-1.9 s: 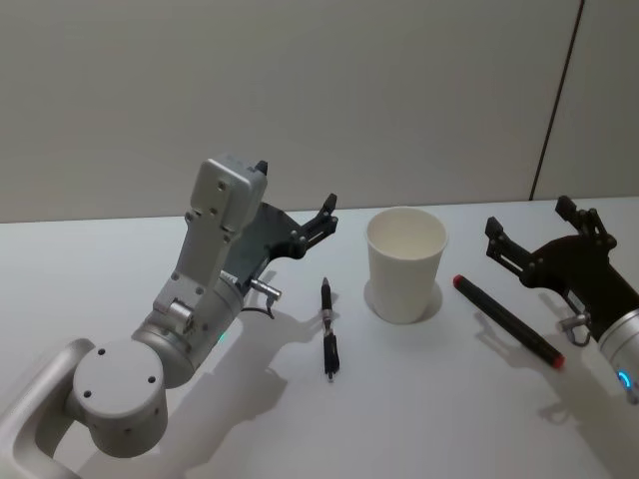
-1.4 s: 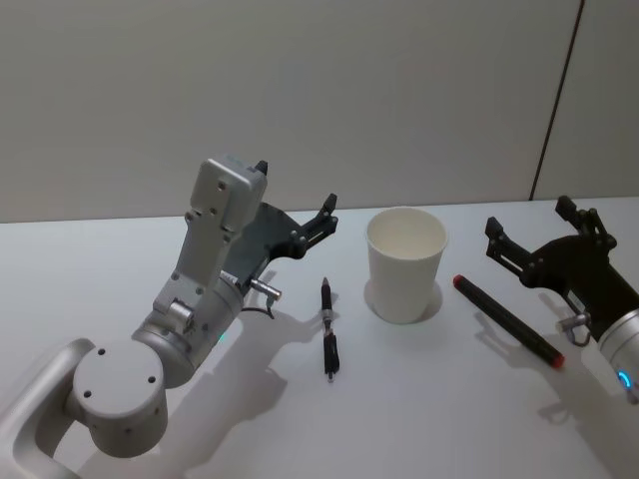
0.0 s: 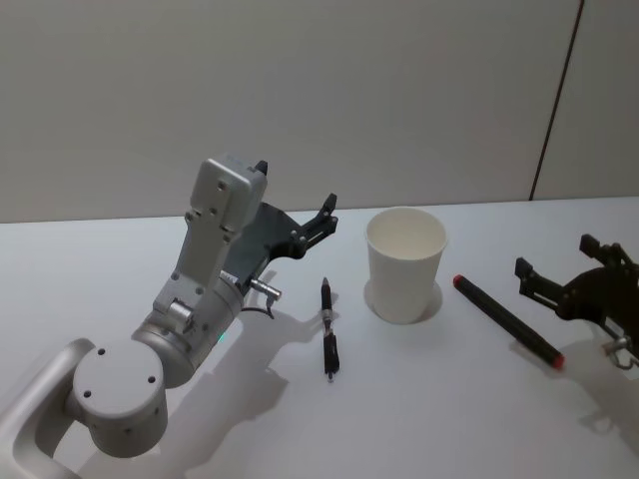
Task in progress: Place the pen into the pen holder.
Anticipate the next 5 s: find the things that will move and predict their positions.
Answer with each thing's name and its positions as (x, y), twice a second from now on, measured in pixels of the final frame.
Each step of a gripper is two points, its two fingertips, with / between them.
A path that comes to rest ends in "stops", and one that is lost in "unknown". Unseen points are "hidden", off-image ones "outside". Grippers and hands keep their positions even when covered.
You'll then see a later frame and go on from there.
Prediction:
black marker with red ends: (508, 321) (508, 321) (508, 321) (508, 321) (508, 321) (509, 321) (511, 321) (511, 317) (512, 290) (523, 237) (534, 170)
right gripper: (520, 260)/(586, 238) (503, 288)/(565, 263) (495, 302)/(556, 277) (491, 312)/(550, 287) (488, 312)/(540, 291) (488, 313)/(530, 296) (504, 315)/(518, 301) (504, 311)/(517, 297) (507, 285)/(520, 272) (519, 234)/(532, 219) (533, 170)/(549, 151)

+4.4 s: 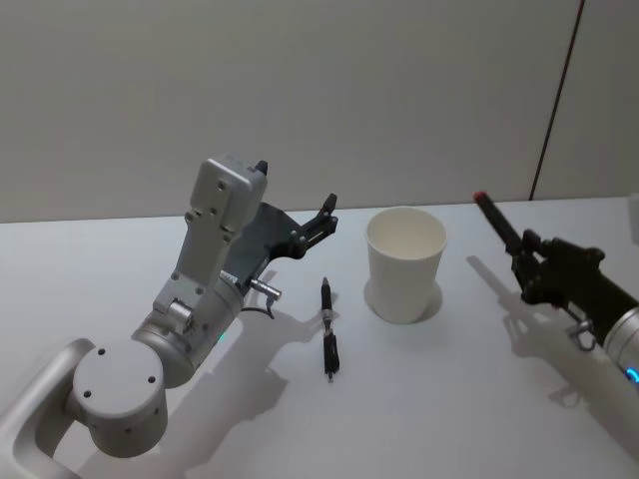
black marker with red ends: (520, 250) (532, 183) (522, 141) (487, 132) (446, 137) (414, 151) (393, 176) (386, 216) (407, 232) stops
right gripper: (516, 246)/(529, 233) (530, 182)/(546, 164) (519, 142)/(537, 122) (483, 132)/(501, 113) (443, 136)/(459, 118) (409, 152)/(425, 135) (388, 168)/(404, 151) (376, 175)/(402, 154) (365, 182)/(412, 146) (378, 172)/(435, 132) (423, 151)/(485, 115)

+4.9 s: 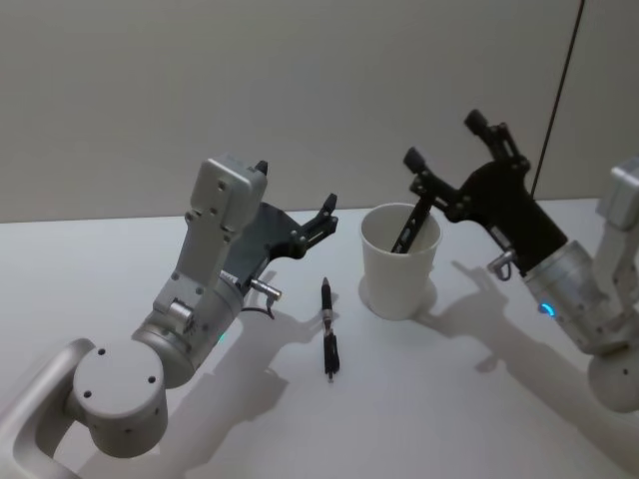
left gripper: (263, 164)/(332, 197) (263, 164)/(332, 197) (263, 164)/(332, 197) (263, 164)/(332, 197) (263, 164)/(332, 197) (263, 164)/(333, 197) (263, 171)/(332, 204) (258, 194)/(327, 227) (273, 229)/(341, 263) (299, 263)/(364, 298) (302, 278)/(367, 311)
right gripper: (411, 152)/(472, 115) (468, 146)/(538, 116) (523, 155)/(596, 134) (515, 167)/(588, 146) (500, 198)/(572, 177) (493, 219)/(564, 198) stops

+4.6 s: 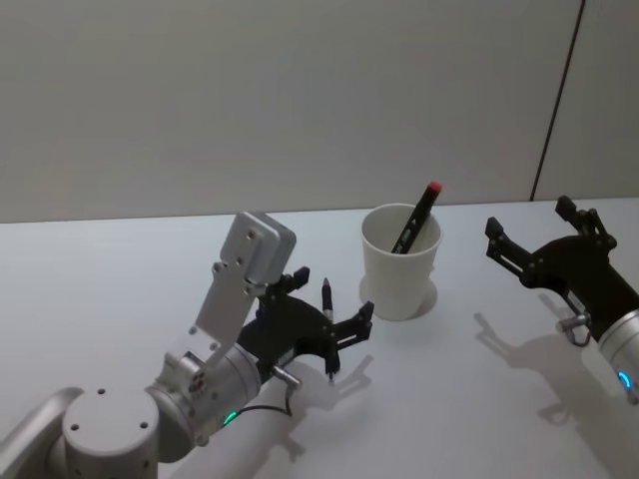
left gripper: (305, 269)/(369, 304) (302, 280)/(366, 313) (299, 292)/(363, 321) (298, 301)/(361, 328) (302, 305)/(366, 331) (302, 312)/(367, 337) (298, 316)/(363, 340) (298, 317)/(362, 340) (300, 317)/(358, 339) (299, 317)/(353, 337) (298, 316)/(348, 333)

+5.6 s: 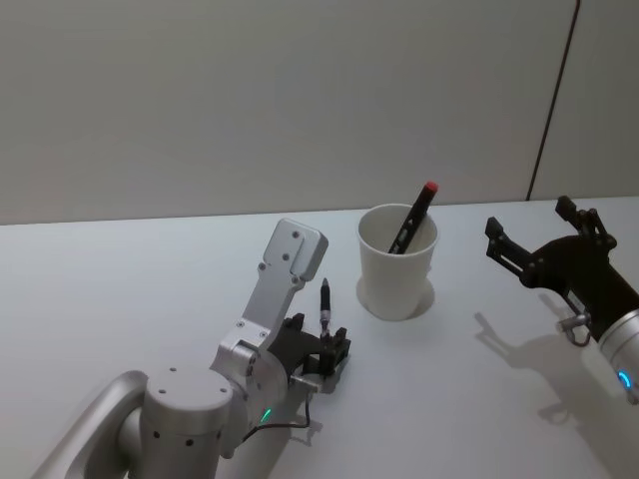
black ballpoint pen: (326, 330) (323, 328) (326, 326) (316, 318) (293, 275) (266, 223) (277, 188) (298, 157) (357, 160) (397, 176) (404, 179)
left gripper: (300, 316)/(342, 330) (306, 318)/(335, 328) (313, 322)/(327, 326) (304, 313)/(319, 316) (281, 272)/(297, 275) (254, 223)/(271, 225) (263, 189)/(280, 192) (282, 159)/(299, 163) (337, 164)/(354, 172) (375, 180)/(392, 191) (382, 182)/(398, 193)

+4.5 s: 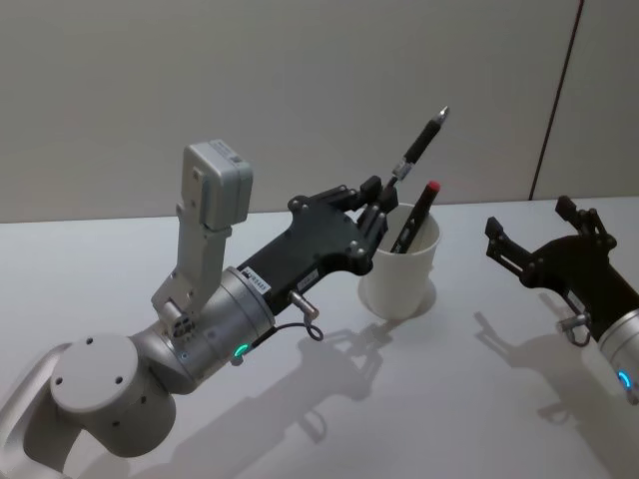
black ballpoint pen: (397, 176) (404, 179) (409, 182) stops
left gripper: (375, 180)/(392, 191) (382, 182)/(398, 193) (388, 184)/(404, 196) stops
right gripper: (492, 221)/(563, 200) (487, 222)/(556, 201) (481, 218)/(546, 199) (469, 192)/(525, 186) (456, 166)/(504, 174) (432, 145)/(480, 164) (411, 140)/(457, 163) (405, 139)/(446, 160) (405, 142)/(436, 156) (404, 145)/(426, 153) (408, 148)/(421, 153)

